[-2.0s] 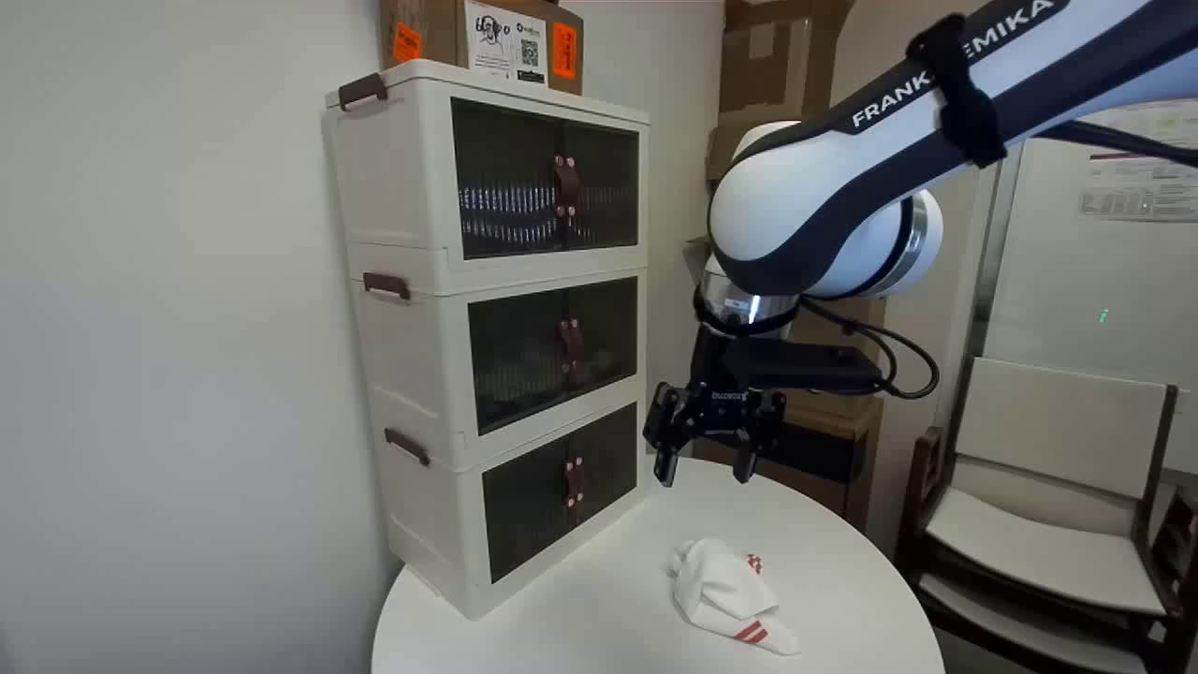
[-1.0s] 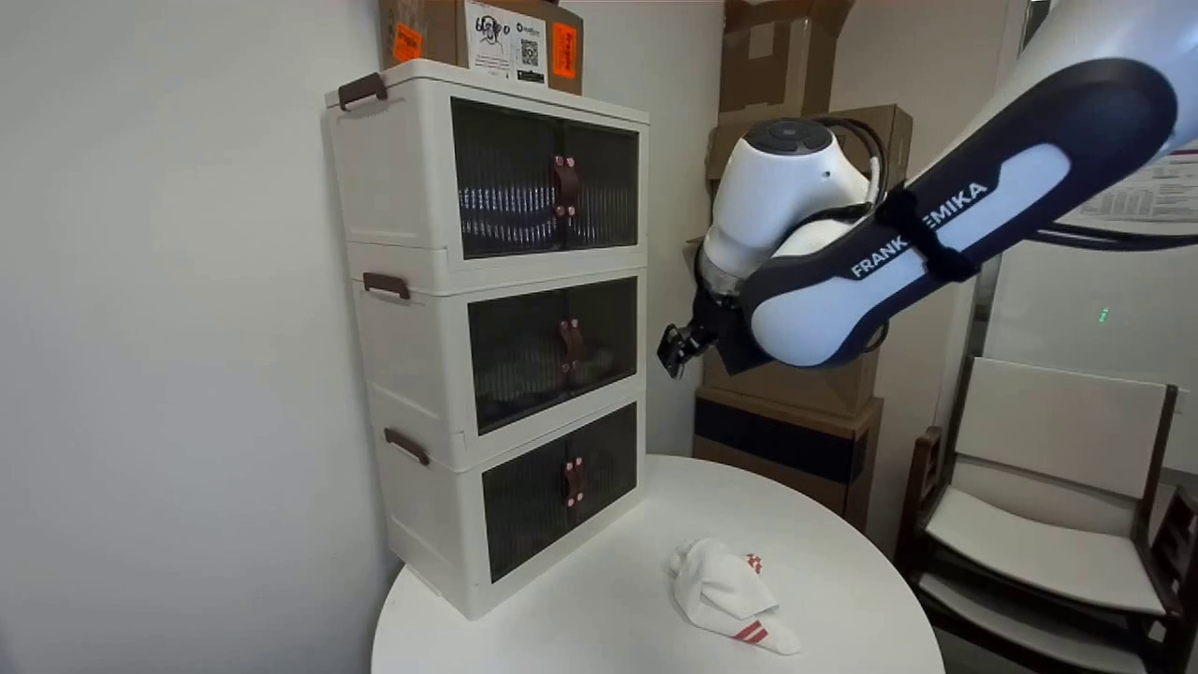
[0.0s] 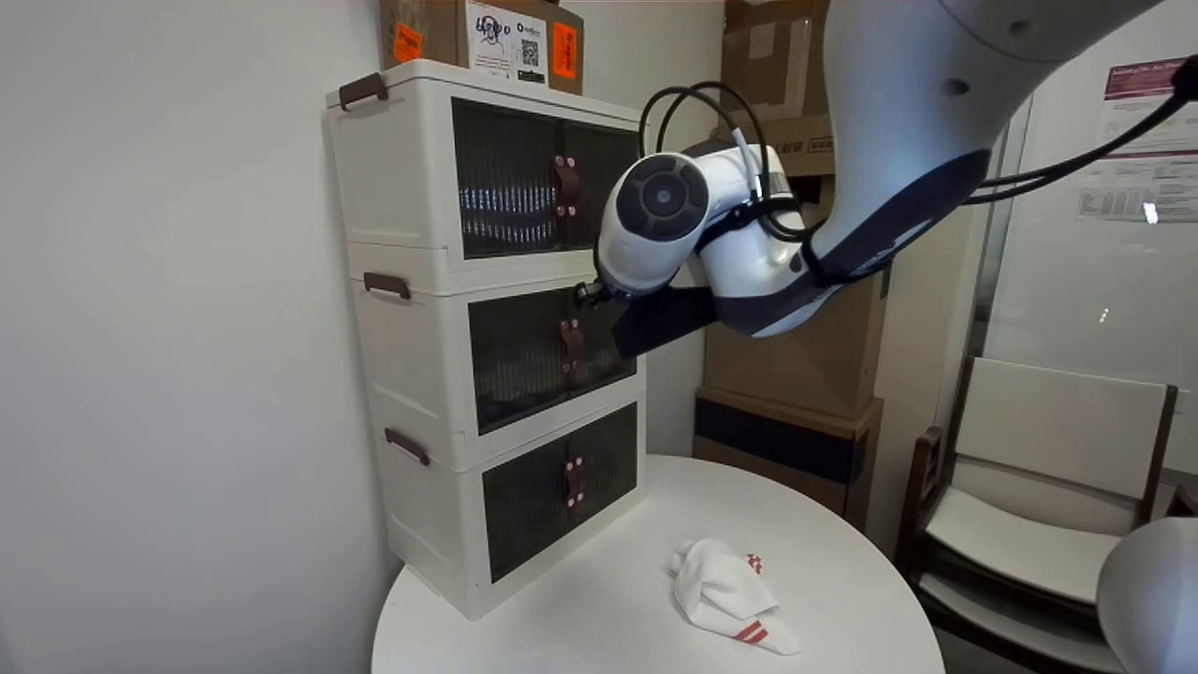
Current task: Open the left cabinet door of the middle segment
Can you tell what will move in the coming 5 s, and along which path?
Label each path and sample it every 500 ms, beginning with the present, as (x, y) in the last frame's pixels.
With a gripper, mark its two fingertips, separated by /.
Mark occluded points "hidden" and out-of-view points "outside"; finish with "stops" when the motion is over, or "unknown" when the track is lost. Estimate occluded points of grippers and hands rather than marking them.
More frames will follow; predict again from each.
gripper: (644, 279)/(592, 301) (652, 343)/(600, 359) (641, 365)/(589, 374) (616, 355)/(565, 360) (600, 347)/(551, 349) (590, 347)/(561, 348) (573, 347)/(567, 347) (578, 350)/(573, 350) (592, 359)/(587, 359) (601, 369)/(589, 369) (602, 402)/(557, 402)

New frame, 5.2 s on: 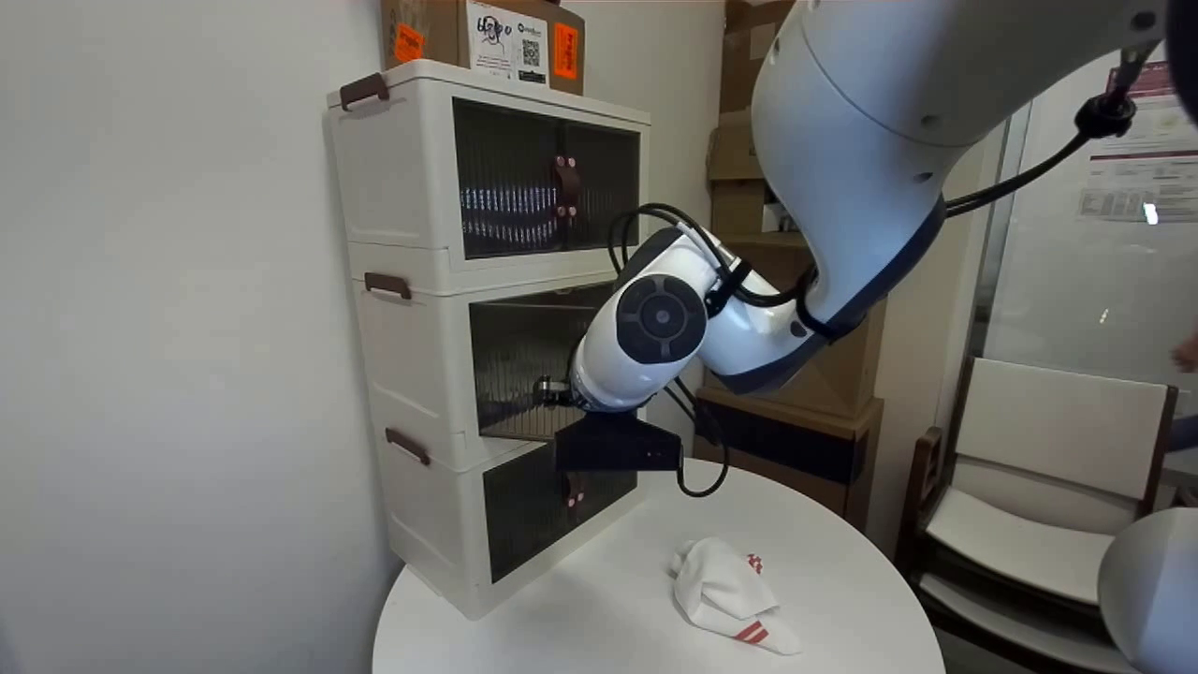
dark translucent cabinet door with brown handle: (535, 371) (535, 373) (535, 373) (535, 373) (535, 373) (535, 373) (535, 373) (535, 373) (533, 374) (526, 379) (510, 386)
gripper: (608, 406)/(550, 405) (625, 423)/(566, 417) (625, 397)/(565, 390) (603, 303)/(545, 301) (614, 268)/(559, 266) (611, 322)/(559, 325) (610, 354)/(558, 363) (598, 323)/(547, 330) (584, 308)/(532, 313) (554, 323)/(501, 326) (526, 330)/(469, 332)

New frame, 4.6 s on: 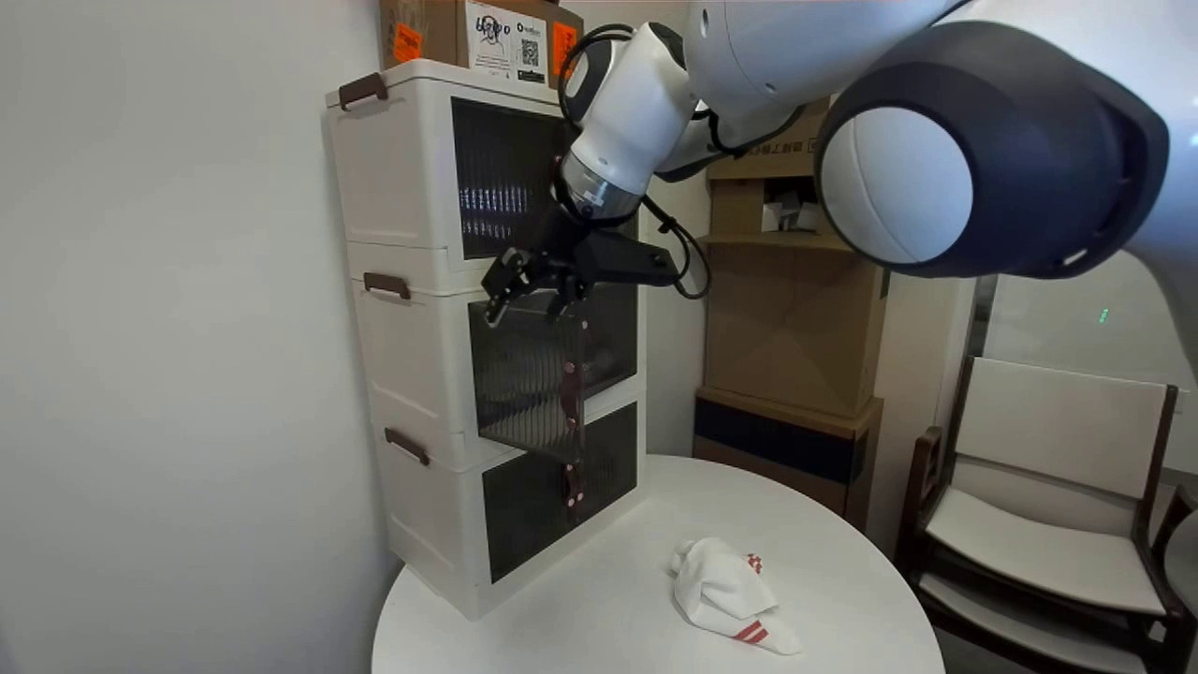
gripper: (549, 326)/(495, 328) (521, 330)/(463, 330) (529, 294)/(471, 282) (600, 227)/(548, 210) (688, 269)/(640, 262) (716, 330)/(671, 319) (729, 364)/(686, 348) (726, 364)/(681, 347) (725, 376)/(679, 358) (727, 398)/(682, 392) (718, 402)/(683, 415)

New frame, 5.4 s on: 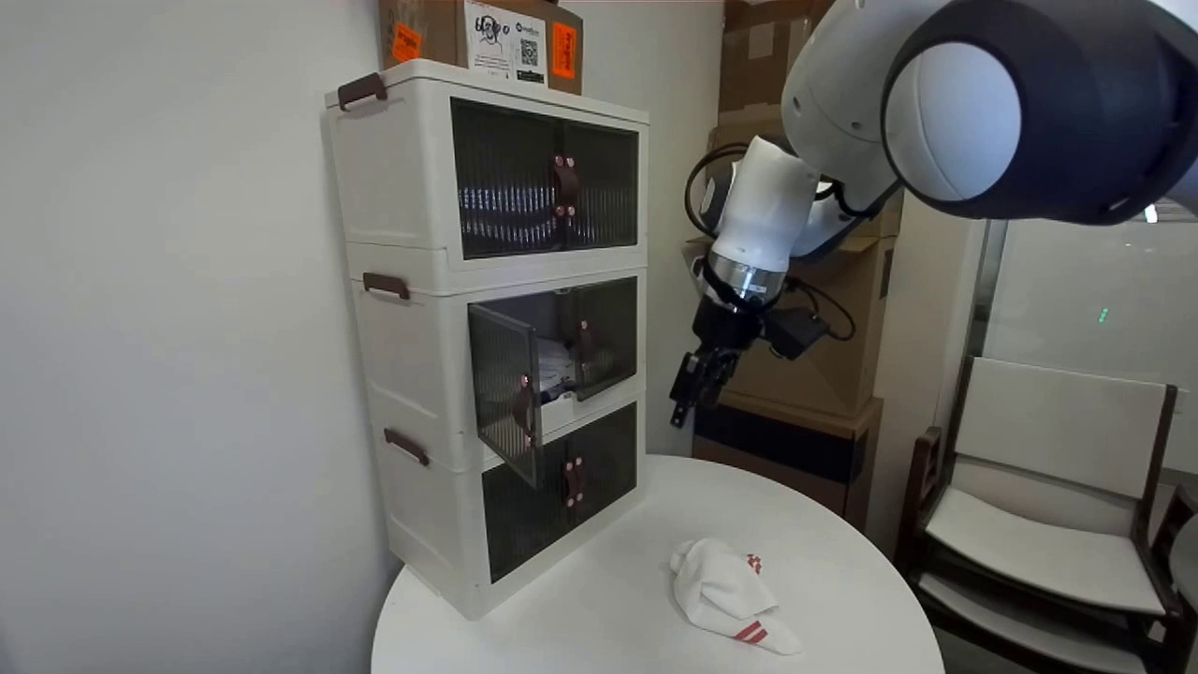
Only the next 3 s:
gripper: (709, 410)/(682, 432) (701, 443)/(681, 463) (713, 448)/(697, 459) (697, 445)/(678, 445) (713, 470)/(693, 481) (700, 420)/(665, 436) (710, 433)/(675, 459)

